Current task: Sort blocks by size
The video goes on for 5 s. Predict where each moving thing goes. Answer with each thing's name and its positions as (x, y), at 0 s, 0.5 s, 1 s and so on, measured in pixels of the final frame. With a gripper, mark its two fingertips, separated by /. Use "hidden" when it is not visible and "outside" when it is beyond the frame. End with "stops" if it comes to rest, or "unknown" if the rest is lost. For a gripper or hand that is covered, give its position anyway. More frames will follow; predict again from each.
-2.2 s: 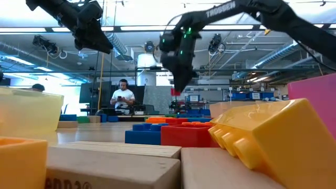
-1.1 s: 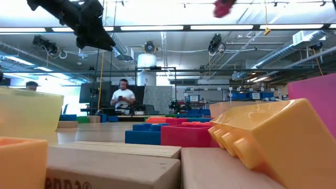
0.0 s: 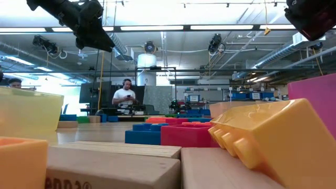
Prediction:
robot's left gripper: (112, 51)/(114, 47) (112, 51)/(114, 47) (112, 51)/(115, 46) (117, 51)/(121, 44) (130, 54)/(137, 44) (119, 68)/(128, 60) (85, 86)/(96, 83) (72, 109)/(82, 109) (71, 115)/(82, 116) (66, 117)/(77, 121) (69, 119)/(81, 121)
robot's right gripper: outside outside outside (270, 1)/(278, 14) (274, 45)/(276, 56) (277, 53)/(277, 63) (268, 48)/(269, 58) (258, 42)/(260, 53) (256, 41)/(259, 52) stops

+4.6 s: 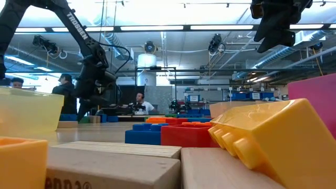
green brick: (83, 120) (83, 120) (84, 120) (86, 116) (87, 97) (85, 70) (58, 73) (31, 75) (9, 77) hidden hidden
robot's left gripper: (65, 117)/(77, 121) (70, 119)/(82, 121) (73, 120)/(85, 121) (74, 119)/(82, 120) (80, 96)/(87, 96) (79, 70)/(83, 68) (63, 58)/(63, 54) (30, 55)/(20, 49) outside outside outside
robot's right gripper: (255, 42)/(259, 53) (255, 42)/(258, 53) (256, 42)/(258, 53) (256, 43)/(258, 53) (253, 44)/(255, 53) (240, 35)/(244, 46) (232, 33)/(238, 43) (228, 45)/(237, 54) (214, 59)/(224, 69) (214, 58)/(224, 68) outside/(182, 13)

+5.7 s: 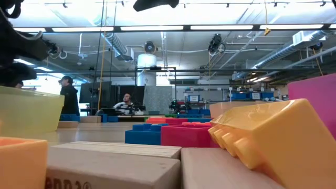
striped wooden block: (117, 152) (117, 152) (117, 152) (117, 152) (117, 152) (102, 145) (107, 143) (98, 39) (158, 22) (201, 49) (236, 87)
blue brick: (146, 136) (146, 136) (146, 136) (146, 136) (146, 136) (155, 137) stops
red brick: (190, 138) (190, 138) (190, 138) (190, 138) (190, 138) (204, 139) stops
long yellow brick: (279, 143) (279, 143) (279, 143) (279, 143) (279, 143) (289, 144) stops
wooden Jenga block: (108, 170) (108, 170) (108, 170) (108, 170) (108, 170) (93, 171) stops
yellow-orange brick: (23, 163) (23, 163) (23, 163) (23, 163) (23, 163) (12, 165) stops
robot's left gripper: outside (3, 109)/outside outside (33, 64)/outside (70, 37)/(47, 23) (70, 36)/(49, 23) (71, 34)/(50, 20) (82, 28)/(66, 11) (100, 29)/(92, 16) (114, 22)/(113, 12) (117, 20)/(118, 9)
robot's right gripper: outside/(136, 8) outside/(120, 18) (106, 63)/(136, 94) (100, 82)/(134, 105) (112, 121)/(138, 123) (114, 163)/(139, 157) (119, 162)/(126, 160) (98, 38)/(108, 47) (161, 27)/(164, 30) (201, 54)/(204, 55) (232, 91)/(235, 91)

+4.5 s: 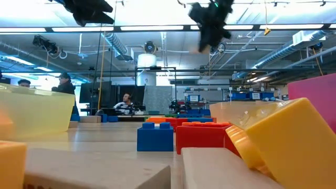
striped wooden block: (201, 49) (236, 87) hidden hidden hidden hidden hidden hidden hidden hidden hidden
robot's left gripper: (114, 22)/(113, 12) (117, 20)/(118, 9) (118, 18)/(119, 9) (118, 18)/(119, 9) (118, 18)/(119, 9) (118, 18)/(120, 6) (121, 8)/outside (121, 10)/outside (119, 17)/(119, 8) stops
robot's right gripper: (201, 54)/(204, 55) (232, 91)/(235, 91) (231, 113)/(235, 114) (228, 107)/(233, 108) (224, 92)/(230, 93) (217, 73)/(225, 78) (196, 51)/(202, 58) (222, 47)/(230, 51) (279, 76)/(291, 75) (269, 107)/(287, 109) (267, 116)/(284, 119)

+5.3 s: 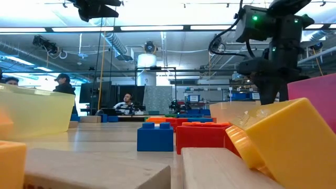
yellow brick: hidden hidden hidden hidden hidden hidden hidden hidden hidden (216, 74) (196, 32)
robot's left gripper: (119, 15)/(121, 5) (119, 15)/(121, 5) (119, 16)/(121, 5) (119, 16)/(121, 6) (119, 16)/(121, 5) (119, 16)/(121, 5) (119, 16)/(121, 6) (119, 16)/(121, 5) (119, 16)/(121, 5) (123, 8)/outside (146, 14)/outside
robot's right gripper: (266, 114)/(282, 117) (281, 117)/(297, 115) (286, 115)/(300, 113) (284, 126)/(297, 124) (277, 109)/(291, 110) (249, 113)/(263, 117) (256, 122)/(272, 123) (271, 124)/(284, 126) (273, 124)/(282, 125) (212, 84)/(220, 93) (187, 8)/(188, 21)

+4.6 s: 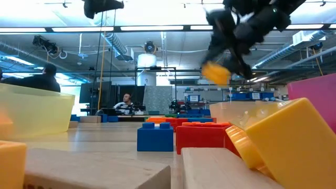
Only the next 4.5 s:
yellow brick: (216, 74) (195, 29) (194, 12) (194, 16) (194, 20) (194, 23) (190, 25) (151, 30) (87, 49) (23, 76)
robot's left gripper: (125, 7)/outside (152, 17)/outside (169, 24)/(172, 2) (193, 35)/(203, 20) (193, 33)/(204, 18) (194, 29)/(201, 20) (194, 29)/(201, 21) (157, 36)/(163, 29) (86, 56)/(91, 49) (12, 90)/(7, 85)
robot's right gripper: (200, 65)/(206, 75) (188, 6)/(189, 19) outside/(189, 13) (190, 3)/(190, 14) (190, 8)/(190, 19) (190, 9)/(190, 20) (190, 9)/(190, 23) (198, 32)/(201, 46) (198, 33)/(201, 48) (197, 29)/(201, 46)

